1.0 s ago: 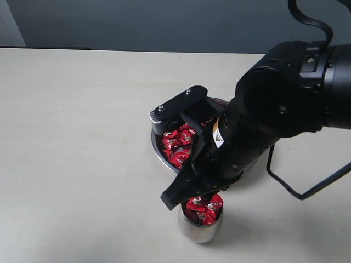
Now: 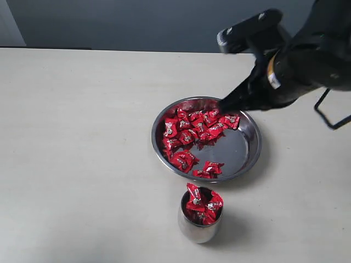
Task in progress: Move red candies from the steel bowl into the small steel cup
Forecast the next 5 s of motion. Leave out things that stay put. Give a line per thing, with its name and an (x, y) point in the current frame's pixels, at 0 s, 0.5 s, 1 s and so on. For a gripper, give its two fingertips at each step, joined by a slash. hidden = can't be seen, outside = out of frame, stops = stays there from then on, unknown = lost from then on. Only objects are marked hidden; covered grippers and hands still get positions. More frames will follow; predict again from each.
robot's right gripper: (256, 101)/(256, 101) (324, 21)/(324, 21) outside outside outside outside outside outside outside outside outside

